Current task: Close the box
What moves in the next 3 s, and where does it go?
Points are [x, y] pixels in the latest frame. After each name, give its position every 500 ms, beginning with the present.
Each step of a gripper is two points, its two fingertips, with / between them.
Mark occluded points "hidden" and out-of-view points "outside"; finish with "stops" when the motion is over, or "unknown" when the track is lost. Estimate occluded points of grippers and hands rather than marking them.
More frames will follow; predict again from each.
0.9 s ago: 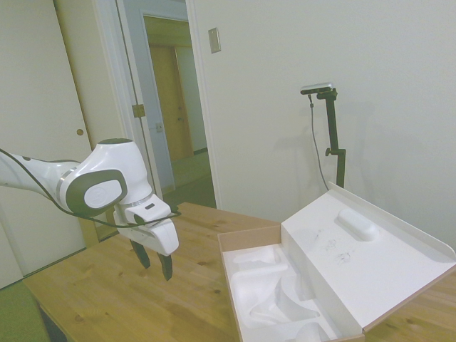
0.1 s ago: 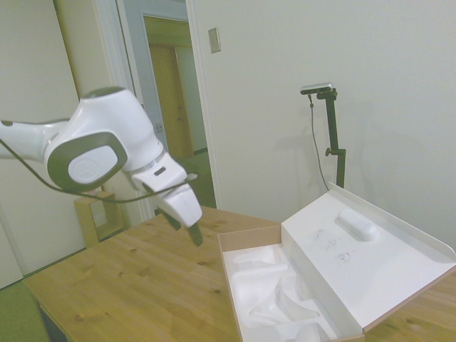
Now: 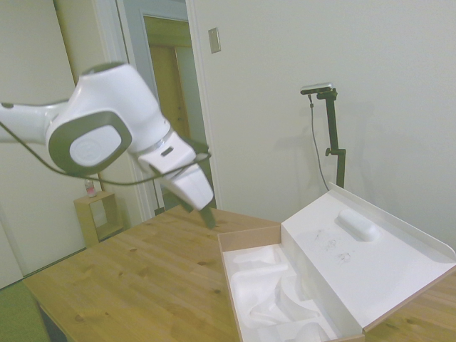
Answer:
cardboard box with white interior and hinged lid: [326, 269] [326, 269] [326, 269] [326, 269] [326, 269] [308, 273] [284, 279]
gripper: [212, 226]/[192, 211] [294, 170]/[270, 155] [389, 167]/[356, 152] [447, 187]/[407, 171] outside/[427, 218] [397, 228]/[368, 206] [275, 208]/[255, 191]

